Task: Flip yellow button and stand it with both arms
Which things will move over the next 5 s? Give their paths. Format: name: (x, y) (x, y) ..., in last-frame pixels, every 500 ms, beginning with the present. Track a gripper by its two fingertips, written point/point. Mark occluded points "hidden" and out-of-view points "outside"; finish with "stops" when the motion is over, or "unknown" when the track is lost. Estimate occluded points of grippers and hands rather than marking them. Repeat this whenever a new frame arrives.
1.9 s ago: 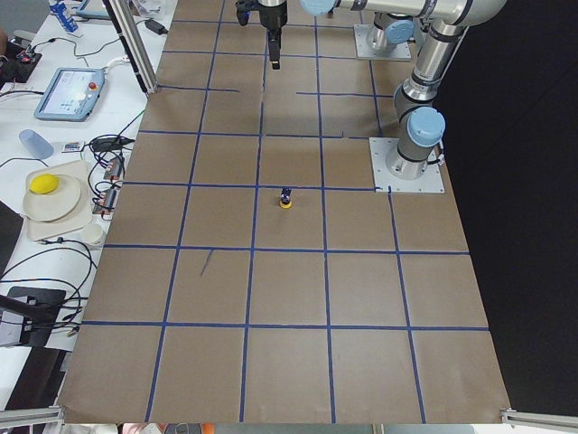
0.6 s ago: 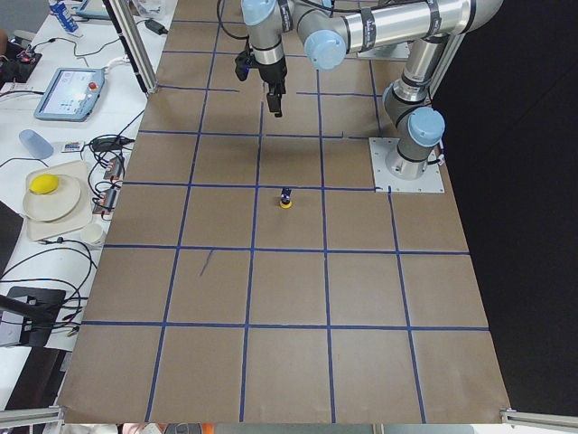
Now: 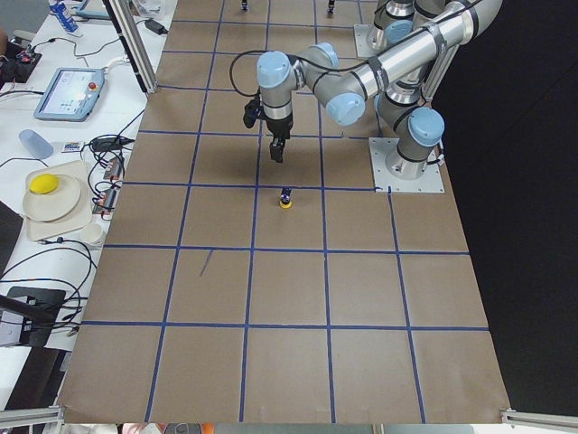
yellow push button with black body: (285, 198) (285, 198) (285, 198) (285, 198) (284, 189) (281, 175) (278, 161) (279, 116) (281, 53) (283, 15) hidden
robot's left gripper: (281, 160)/(287, 139) (280, 194)/(288, 173) (285, 205)/(292, 184) (287, 206)/(291, 186) (288, 205)/(291, 189) (287, 201)/(289, 191) (279, 172)/(282, 162) (284, 115)/(285, 104) (281, 52)/(282, 39) (285, 2)/outside outside

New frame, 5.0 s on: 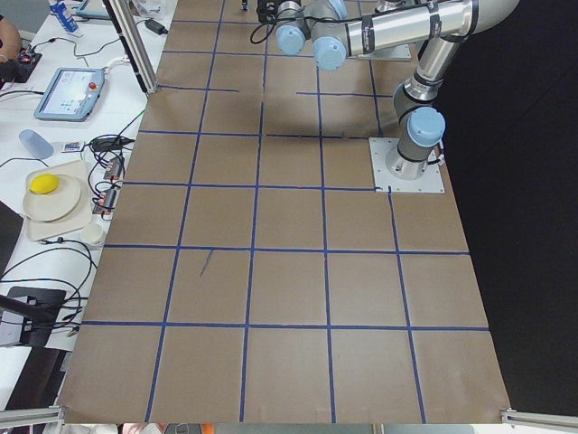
robot's left gripper: outside outside outside outside outside outside outside outside (280, 12)/outside (276, 55)/(278, 29) (267, 86)/(271, 62)

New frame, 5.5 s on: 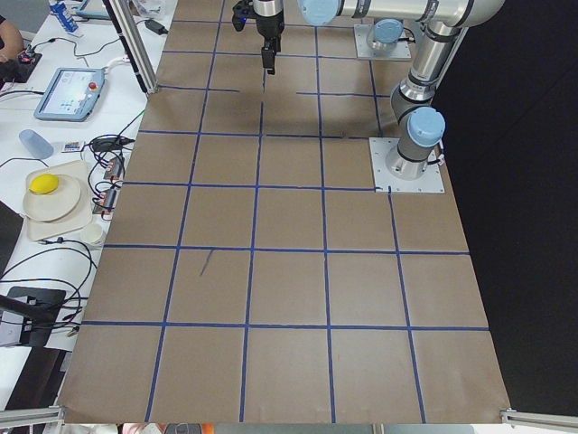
robot's left gripper: (272, 75)/(277, 54) (279, 68)/(284, 48) stops
robot's right gripper: outside (278, 1)/outside outside outside outside outside outside outside outside outside outside

